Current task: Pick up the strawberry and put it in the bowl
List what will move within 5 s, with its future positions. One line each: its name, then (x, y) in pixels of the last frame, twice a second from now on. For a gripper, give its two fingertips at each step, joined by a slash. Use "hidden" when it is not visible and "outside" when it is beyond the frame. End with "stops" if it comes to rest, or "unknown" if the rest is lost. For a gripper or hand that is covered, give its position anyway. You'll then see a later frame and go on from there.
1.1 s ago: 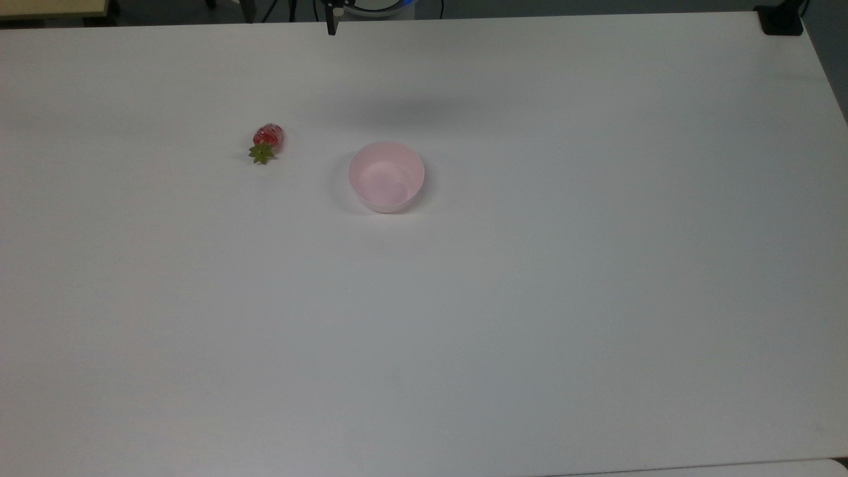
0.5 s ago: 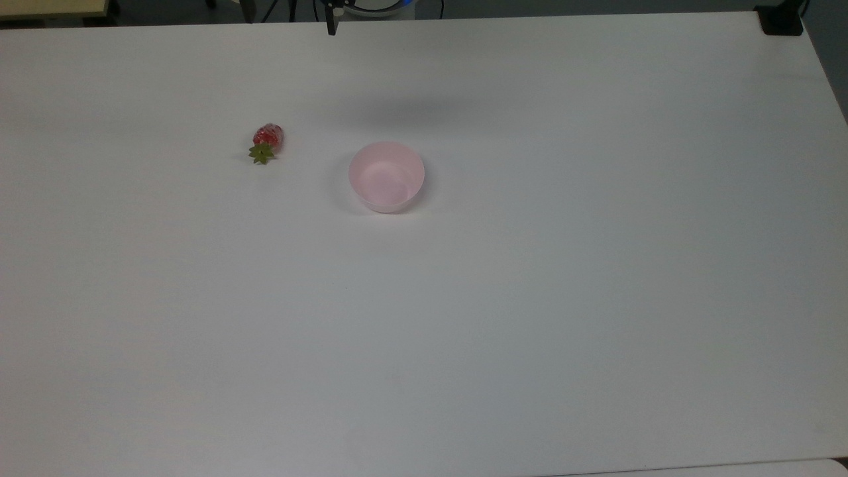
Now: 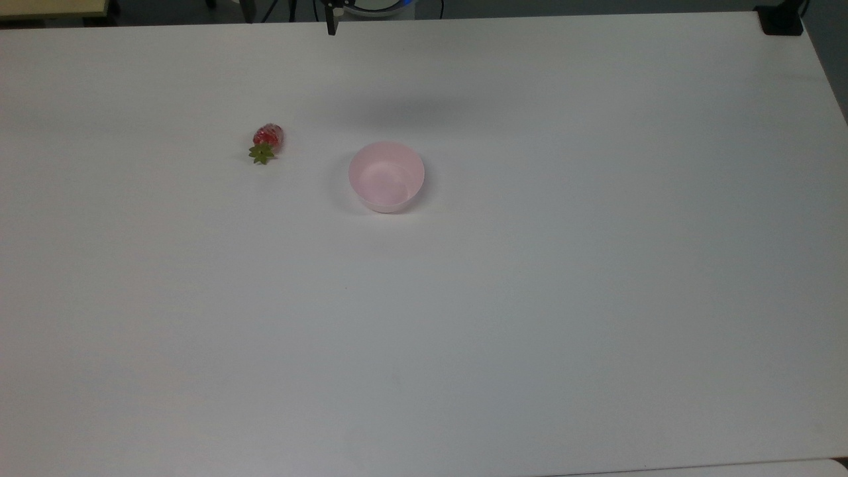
red strawberry with green leaves: (266, 143) (266, 143) (266, 143) (266, 143) (266, 143) (266, 143) (267, 142) (270, 140) (299, 145) (360, 159) (383, 187)
black two-finger gripper: (250, 23)/(331, 33) (250, 23)/(331, 33) (249, 21)/(330, 31) (238, 35)/(316, 42) (212, 86)/(278, 89) (225, 115)/(285, 116) (245, 137)/(287, 140) (258, 143)/(285, 146) (288, 148)/(315, 150) (348, 160)/(376, 162) (360, 179)/(401, 182)

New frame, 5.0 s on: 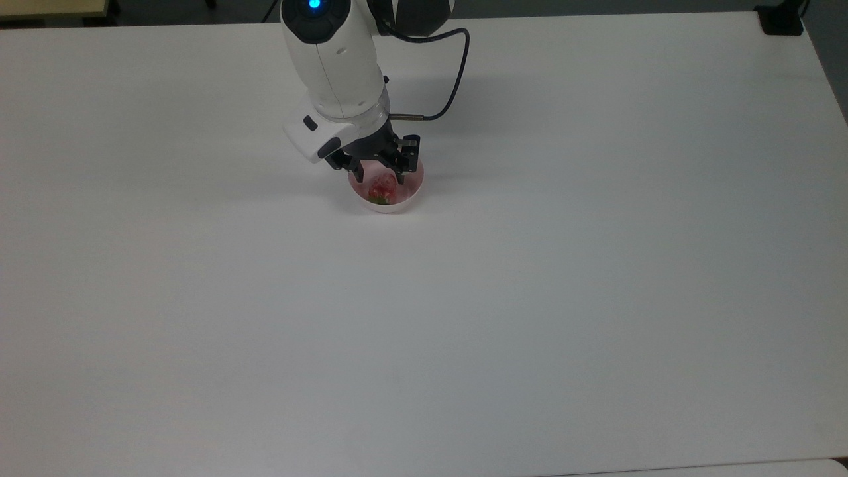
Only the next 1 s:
black two-finger gripper: (360, 180)/(401, 183) (334, 135)/(401, 141) (282, 33)/(361, 46)

